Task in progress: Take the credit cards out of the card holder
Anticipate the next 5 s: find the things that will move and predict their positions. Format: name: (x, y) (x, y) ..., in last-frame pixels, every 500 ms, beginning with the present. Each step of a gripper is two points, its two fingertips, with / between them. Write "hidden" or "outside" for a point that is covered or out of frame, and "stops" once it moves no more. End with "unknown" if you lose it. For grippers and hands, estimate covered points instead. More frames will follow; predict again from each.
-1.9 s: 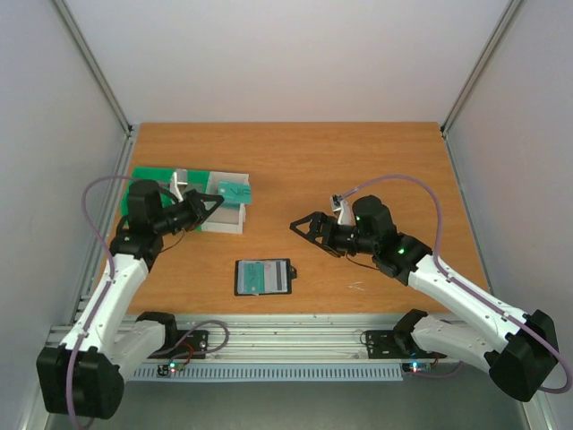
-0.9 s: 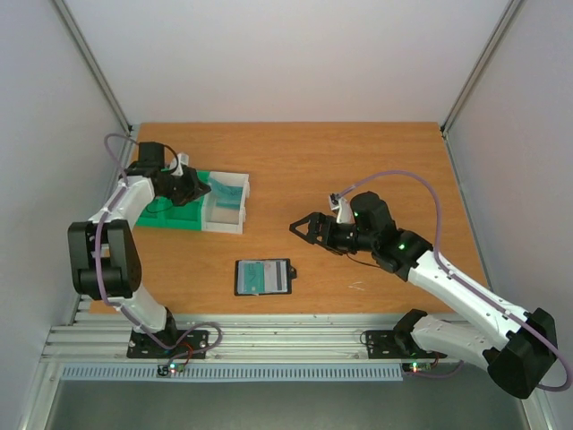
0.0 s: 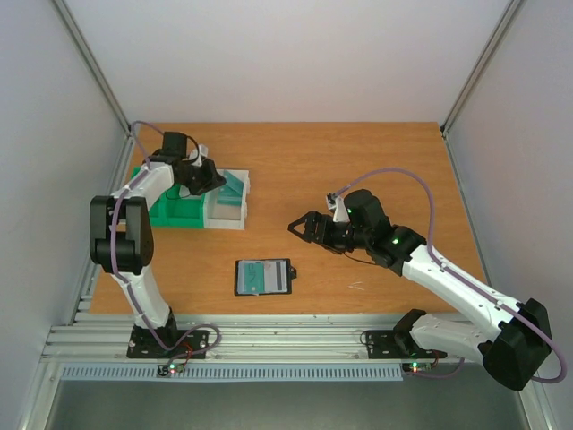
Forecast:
robot's left gripper: (224, 182)/(225, 181) (222, 182)/(225, 180) (218, 183)/(226, 177) (210, 186)/(229, 174) (210, 204)/(225, 196) (225, 243)/(234, 239) (241, 262)/(246, 260) (245, 265)/(246, 264) (243, 272)/(244, 272) stops
robot's right gripper: (289, 228)/(312, 237) (291, 228)/(314, 238) (291, 229)/(314, 238) (293, 232)/(317, 242) (290, 236)/(312, 245) (275, 255)/(288, 258) (264, 263)/(275, 266) (263, 269)/(271, 271) (261, 271)/(268, 272) (261, 271)/(265, 272) (263, 271)/(263, 271)

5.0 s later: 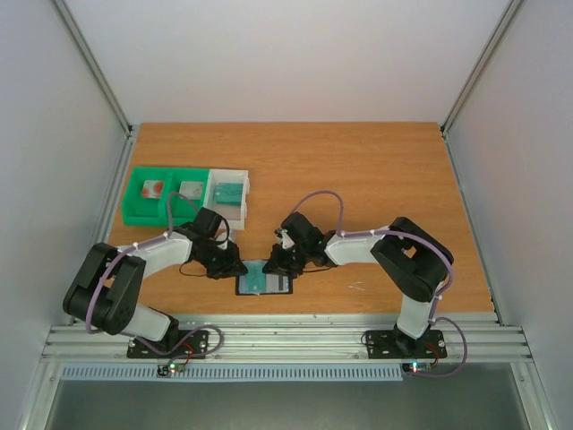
teal VIP credit card: (256, 277) (261, 276) (265, 276) (266, 267) (266, 256) (266, 248) (267, 250) (263, 256) (258, 266) (256, 269) (258, 256)
robot's left gripper: (245, 272)/(246, 271) (247, 271)/(250, 270) (248, 271)/(251, 270) (247, 263)/(256, 257) (254, 254)/(260, 244) (261, 238)/(261, 236) (265, 239)/(265, 239) (260, 247)/(260, 247) (258, 253)/(258, 253) (258, 257)/(258, 257) (254, 247)/(258, 245)
robot's right gripper: (263, 271)/(264, 271) (268, 272)/(268, 272) (273, 270)/(273, 270) (279, 257)/(279, 257) (279, 244)/(279, 244) (277, 241)/(277, 241) (280, 246)/(287, 247) (282, 246)/(291, 242) (272, 255)/(276, 253) (269, 257)/(270, 257) (270, 255)/(270, 255)

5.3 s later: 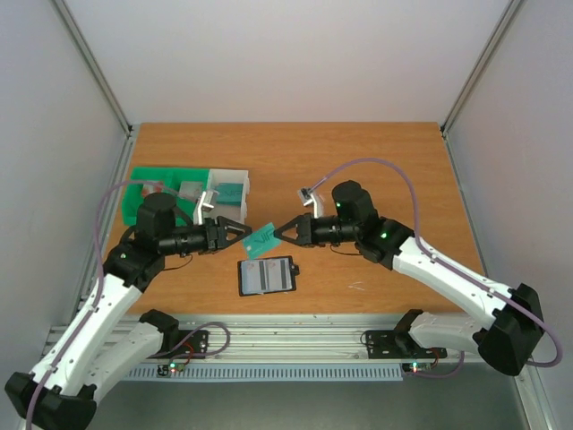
teal VIP credit card: (261, 241) (261, 213) (262, 215) (261, 213) (254, 207) (243, 200) (226, 192) stops
robot's left gripper: (243, 234)/(251, 230) (241, 229)/(245, 221) (243, 223)/(245, 216) (244, 218)/(244, 218) (246, 219)/(246, 219) (225, 198)/(225, 198) (213, 187)/(213, 187) (213, 182)/(213, 182) (219, 183)/(219, 183) (216, 183)/(220, 180) (212, 181)/(221, 175)
robot's right gripper: (275, 234)/(275, 234) (278, 210)/(278, 210) (278, 212)/(278, 212) (278, 212)/(278, 212) (278, 215)/(288, 224) (287, 227)/(306, 235) (289, 229)/(310, 234) (291, 227)/(313, 232) stops

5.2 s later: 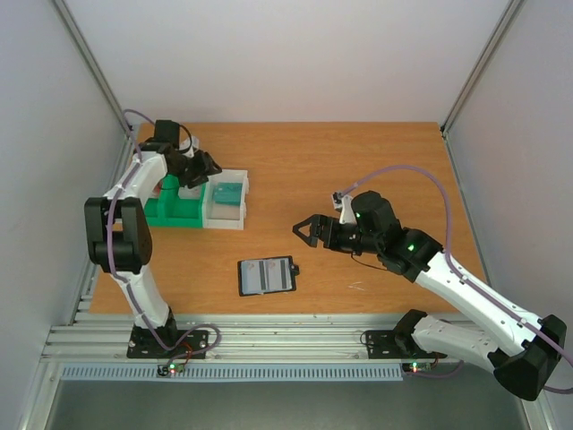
robot's left gripper: (208, 179)/(221, 171) (201, 195)/(226, 181) (207, 225)/(227, 213) (232, 256)/(246, 249) (238, 269)/(246, 264) (241, 274)/(245, 271) stops
robot's right gripper: (295, 229)/(319, 234) (294, 235)/(321, 241) (285, 248)/(300, 251) (272, 274)/(287, 275) (276, 276)/(291, 277) (275, 275)/(289, 276) (276, 275)/(289, 275) (275, 274)/(288, 275) (275, 274)/(289, 274) (273, 276)/(286, 275) (259, 270)/(272, 270)

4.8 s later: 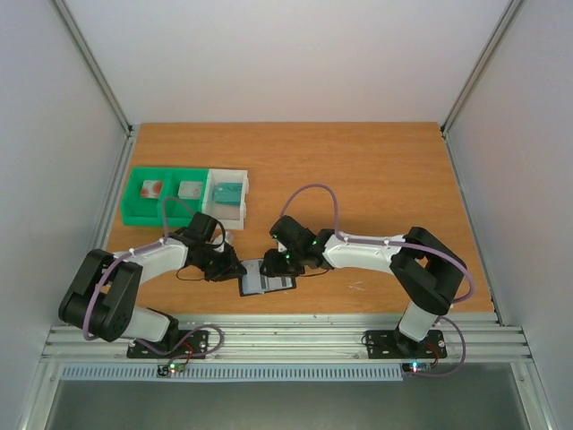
white patterned credit card: hidden hidden hidden hidden (260, 276) (260, 275) (261, 275) (262, 275) (270, 272) (271, 260) (267, 248)
robot's left gripper: (243, 274)/(246, 272) (243, 274)/(246, 272) (243, 274)/(246, 272) (243, 274)/(246, 272) (243, 274)/(247, 272) (239, 267)/(244, 264) (247, 270)/(248, 270) (248, 270)/(249, 270) (246, 271)/(249, 268) (243, 251)/(253, 245) (249, 241)/(257, 233)
robot's right gripper: (261, 272)/(274, 272) (274, 270)/(287, 270) (276, 272)/(289, 272) (271, 271)/(284, 272) (257, 267)/(269, 268) (261, 267)/(268, 268) (267, 270)/(273, 271) (268, 270)/(268, 270) (275, 267)/(275, 267) (282, 258)/(282, 259) (275, 241)/(275, 241)

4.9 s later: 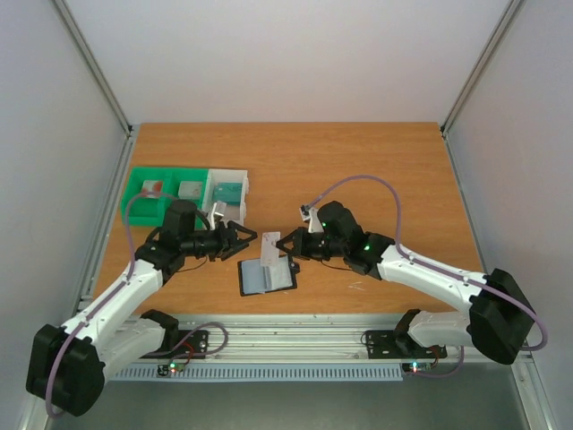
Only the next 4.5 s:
white patterned credit card: (269, 249) (261, 245) (264, 245) (261, 249) (256, 267) (257, 267) (259, 252) (262, 234) (263, 208) (257, 203)
robot's left gripper: (248, 243)/(256, 235) (255, 234)/(257, 231) (258, 231)/(258, 231) (258, 233)/(258, 233) (256, 251)/(256, 251) (256, 254)/(256, 254) (251, 244)/(257, 244) (236, 225)/(245, 220) (238, 219)/(241, 212) (241, 210)/(241, 210)
robot's right gripper: (278, 245)/(278, 245) (271, 240)/(271, 240) (274, 243)/(277, 244) (286, 236)/(292, 234) (273, 251)/(278, 249) (264, 258)/(265, 258) (264, 254)/(264, 253) (276, 225)/(276, 225) (278, 203)/(278, 203) (273, 201)/(273, 201)

